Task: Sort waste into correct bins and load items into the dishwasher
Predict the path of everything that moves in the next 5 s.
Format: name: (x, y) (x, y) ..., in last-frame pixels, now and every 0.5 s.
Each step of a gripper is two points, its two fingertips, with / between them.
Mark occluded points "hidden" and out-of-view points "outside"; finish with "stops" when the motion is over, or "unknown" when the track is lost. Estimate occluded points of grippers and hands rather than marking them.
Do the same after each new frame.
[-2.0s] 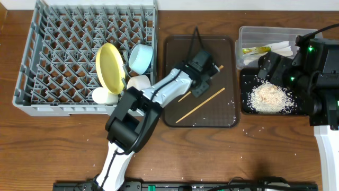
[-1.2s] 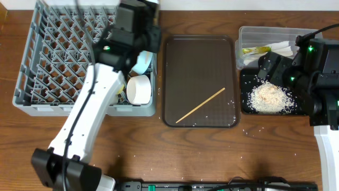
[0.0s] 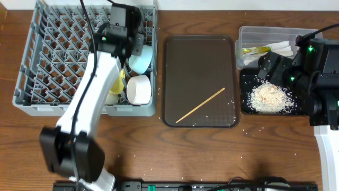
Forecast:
wooden chopstick: (200, 106) (200, 106) (200, 106) (200, 106) (195, 104) (162, 36) hidden (127, 58) stops
robot's left gripper: (124, 39)/(138, 42) (175, 86)/(185, 92) (193, 104)/(202, 111) (194, 105)/(199, 109) (192, 105)/(193, 105) (156, 39)/(157, 39) (127, 28)/(128, 28) (113, 29)/(128, 32) (104, 28)/(122, 30) (93, 71)/(122, 70) (89, 85)/(120, 83)

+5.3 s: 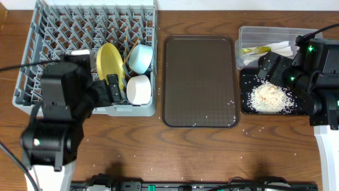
robot's left gripper: (83, 81)/(115, 77) (69, 101)/(99, 93) (81, 111)/(108, 105) (83, 113)/(110, 107) stops
robot's right gripper: (260, 59)/(289, 70) (260, 59)/(289, 70) (260, 59)/(289, 70) (260, 59)/(289, 70) (260, 59)/(289, 70) (267, 59)/(298, 70) (262, 80)/(294, 83) (244, 109)/(272, 108) stops

